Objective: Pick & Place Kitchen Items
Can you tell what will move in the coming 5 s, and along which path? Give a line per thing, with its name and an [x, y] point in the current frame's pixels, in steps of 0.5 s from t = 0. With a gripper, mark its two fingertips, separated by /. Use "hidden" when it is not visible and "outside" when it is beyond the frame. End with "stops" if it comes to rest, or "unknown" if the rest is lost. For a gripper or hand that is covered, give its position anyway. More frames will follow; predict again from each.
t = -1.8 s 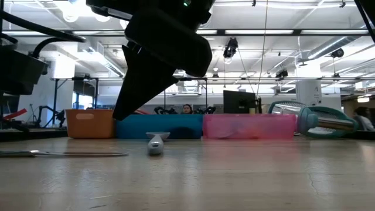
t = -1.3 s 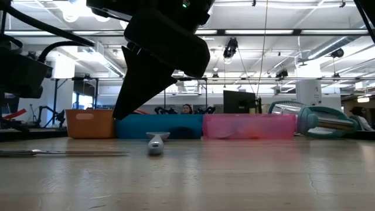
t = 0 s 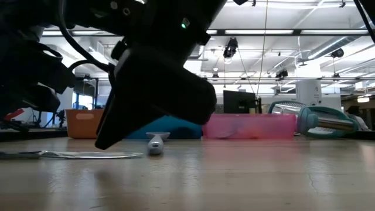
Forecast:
silver table knife: [66, 155] [66, 155] [65, 155] [65, 155] [65, 154] [66, 154] [69, 154] [64, 154] [58, 153] stops
robot's right gripper: [98, 144]/[99, 133] [112, 150]/[113, 142] [129, 153]/[129, 147] [128, 144]/[128, 138] [126, 140]/[127, 136] [126, 140]/[127, 136] [127, 139]/[127, 136] [127, 138]/[128, 135] [131, 139]/[131, 136] stops

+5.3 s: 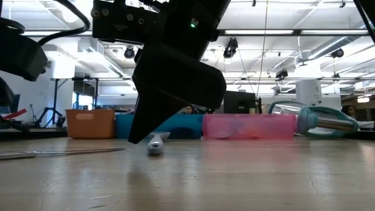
silver table knife: [56, 153] [61, 154] [64, 153] [66, 151] [67, 150] [67, 149] [68, 149] [69, 149] [71, 147] [75, 146] [78, 145]
robot's left gripper: outside outside outside outside outside outside outside outside outside [14, 160]/[10, 164] [18, 160]/[14, 163]
robot's right gripper: [132, 140]/[132, 137] [132, 140]/[132, 137] [131, 136]/[131, 133] [109, 129]/[110, 127] [142, 114]/[141, 116] [121, 87]/[121, 93] [112, 113]/[112, 126] [110, 139]/[113, 149] [107, 142]/[109, 153] [106, 150]/[110, 156] [114, 156]/[114, 156]

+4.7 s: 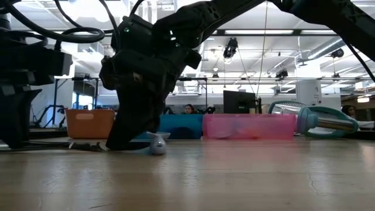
silver table knife: [76, 146] [79, 145] [77, 144] [76, 144] [79, 140] [87, 118] [105, 56] [115, 73] [115, 96] [115, 109] [114, 110]
robot's left gripper: [15, 160]/[11, 164] [19, 153]/[12, 159] [21, 146]/outside outside outside [38, 130]/[36, 131] [87, 76]/[87, 76] [95, 86]/[95, 87] [84, 117]/[84, 117] [90, 128]/[91, 128] [89, 117]/[95, 120]
robot's right gripper: [108, 153]/[110, 155] [115, 157]/[115, 157] [115, 158]/[115, 158] [117, 158]/[117, 158] [120, 141]/[120, 142] [180, 98]/[179, 102] [195, 121]/[195, 121] [182, 130]/[183, 130] [172, 125]/[173, 125] stops

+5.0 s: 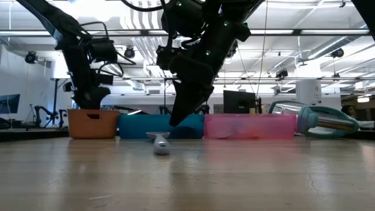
robot's left gripper: [89, 117]/[95, 120] [77, 92]/[83, 94] [53, 97]/[56, 102] [57, 105]/[63, 110] [63, 113]/[70, 118] [65, 113]/[70, 117] [63, 99]/[69, 101] [107, 65]/[111, 62] [126, 61]/[119, 58] [154, 78]/[160, 73] [150, 116]/[160, 112]
robot's right gripper: [171, 124]/[171, 124] [170, 124]/[171, 124] [166, 122]/[167, 122] [164, 121]/[165, 121] [164, 121]/[165, 121] [164, 121]/[165, 121] [159, 117]/[160, 118] [168, 78]/[168, 78] [204, 76]/[204, 76] [250, 65]/[250, 65] [261, 59]/[261, 59]

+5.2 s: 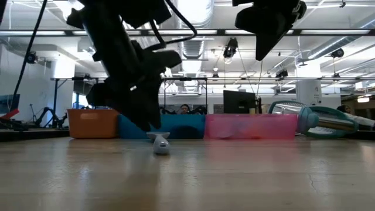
grey silicone spoon: [161, 143] [163, 143] [163, 142] [164, 142] [164, 142] [163, 142] [164, 143] [167, 143] [182, 142] [197, 141] [205, 141]
robot's left gripper: [148, 126]/[157, 123] [156, 141]/[166, 138] [124, 164]/[134, 163] [120, 152]/[130, 148] [123, 145]/[142, 135] [149, 133]/[170, 121] [138, 158]/[159, 151] [135, 155]/[156, 147] [166, 137]/[188, 124] [177, 165]/[200, 154] [188, 164]/[210, 152]
robot's right gripper: [260, 60]/[260, 60] [257, 60]/[257, 60] [257, 60]/[257, 60] [256, 60]/[256, 60] [254, 61]/[254, 61] stops

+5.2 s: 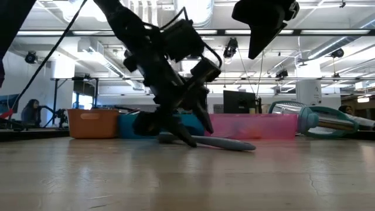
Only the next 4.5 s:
grey silicone spoon: [206, 141] [203, 141] [203, 141] [203, 141] [203, 141] [202, 132] [198, 112] [195, 91] [176, 59] [148, 18]
robot's left gripper: [183, 165]/[202, 153] [137, 97]/[134, 88] [174, 65]/[159, 69] [195, 58]/[186, 61] [192, 106]/[183, 110] [203, 118]/[193, 122] [215, 142]/[205, 147] [208, 128]/[203, 131] [191, 10]/[189, 10] outside
robot's right gripper: [251, 59]/[251, 59] [250, 58]/[250, 58] [261, 57]/[261, 56] [280, 54]/[281, 54] [280, 55]/[280, 54] [280, 56]/[280, 56] [279, 55]/[279, 55] [279, 55]/[279, 55] [280, 56]/[280, 56] [228, 29]/[228, 29]

